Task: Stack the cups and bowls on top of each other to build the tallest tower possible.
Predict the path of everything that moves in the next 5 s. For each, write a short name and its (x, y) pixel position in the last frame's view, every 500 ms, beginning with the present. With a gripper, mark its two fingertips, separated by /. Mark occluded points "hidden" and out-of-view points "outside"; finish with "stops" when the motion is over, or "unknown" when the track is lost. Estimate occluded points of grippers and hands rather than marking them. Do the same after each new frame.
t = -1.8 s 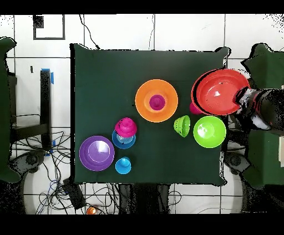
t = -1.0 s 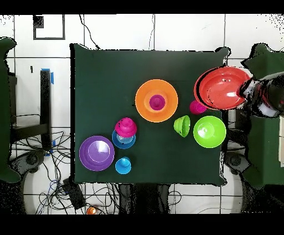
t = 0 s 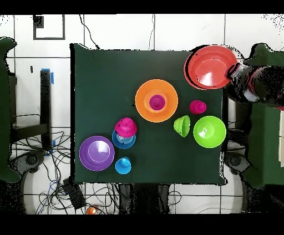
red bowl: (212, 67) (202, 49) (194, 52) (187, 59) (171, 66) (153, 74) (146, 77) (151, 87) (155, 92) (158, 95) (160, 96)
gripper: (231, 74)/(231, 74) (221, 58)/(221, 58) (212, 60)/(212, 60) (205, 67)/(205, 67) (186, 70)/(186, 70) (169, 74)/(169, 74) (164, 78)/(164, 78) (168, 88)/(168, 88) (171, 95)/(171, 95) (174, 96)/(174, 96) (177, 97)/(177, 97)

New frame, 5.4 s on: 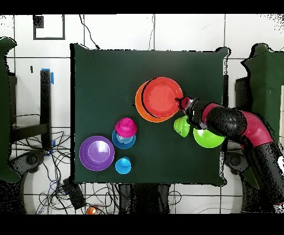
red bowl: (163, 98) (157, 100) (152, 102) (148, 103) stops
gripper: (178, 99)/(178, 99) (173, 101)/(173, 101) (168, 100)/(173, 102) (169, 100)/(176, 102) (171, 99)/(178, 101) (183, 99)/(191, 101) (195, 97)/(203, 99) (199, 92)/(208, 94) (204, 92)/(212, 95) (206, 92)/(214, 95) (199, 90)/(205, 93)

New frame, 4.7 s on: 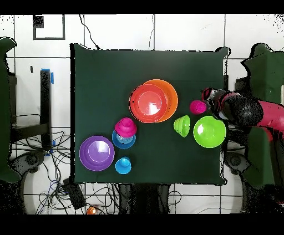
gripper: (204, 90)/(212, 94) (196, 91)/(202, 94) (191, 92)/(198, 96) (192, 93)/(198, 97) (198, 99)/(204, 103) (197, 113)/(205, 117) (195, 121)/(203, 123) (195, 121)/(203, 124) (198, 128)/(206, 131) (191, 141)/(199, 143) (181, 146)/(189, 147)

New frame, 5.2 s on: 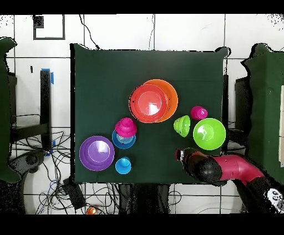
large green bowl: (209, 134) (209, 134) (209, 134) (209, 134) (217, 124) (218, 122) (220, 119) (220, 120) (217, 128) stops
gripper: (177, 149)/(185, 150) (180, 162)/(188, 161) (188, 167)/(196, 167) (192, 157)/(200, 157) (195, 138)/(204, 137) (202, 133)/(211, 133) (205, 132)/(214, 132) (207, 132)/(216, 132) (216, 126)/(225, 126) (223, 123)/(232, 123) (223, 121)/(232, 121)

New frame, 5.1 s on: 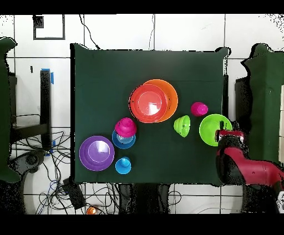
large green bowl: (216, 130) (214, 130) (205, 129) (185, 126) (185, 129) (196, 134) (212, 142) (204, 122) (191, 98) (179, 76) (173, 70)
small green bowl: (182, 126) (182, 126) (178, 128) (161, 135) (154, 135) stops
pink cup: (199, 109) (199, 109) (198, 108) (195, 103) (195, 103) (195, 103) (195, 103) hidden hidden (195, 103) (195, 103)
gripper: (224, 122)/(233, 123) (216, 138)/(223, 141) (196, 135)/(201, 137) (194, 131)/(194, 131) (195, 131)/(195, 131) (209, 137)/(209, 137) (227, 149)/(227, 149) (216, 126)/(216, 126) (205, 95)/(205, 95) (195, 79)/(195, 79) (190, 75)/(190, 75)

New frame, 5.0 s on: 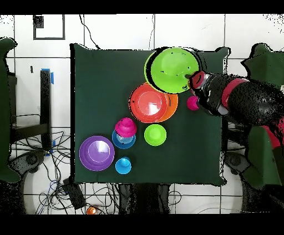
large green bowl: (173, 70) (180, 74) (184, 74) (174, 64) (149, 61) (131, 90) (142, 95) (160, 97) (164, 98) (164, 87) (162, 84)
gripper: (190, 75)/(190, 75) (195, 80)/(195, 80) (198, 81)/(198, 81) (189, 73)/(189, 73) (165, 72)/(165, 72) (149, 98)/(149, 98) (158, 104)/(158, 104) (175, 105)/(175, 105) (178, 105)/(178, 105) (177, 98)/(177, 98) (176, 94)/(176, 94)

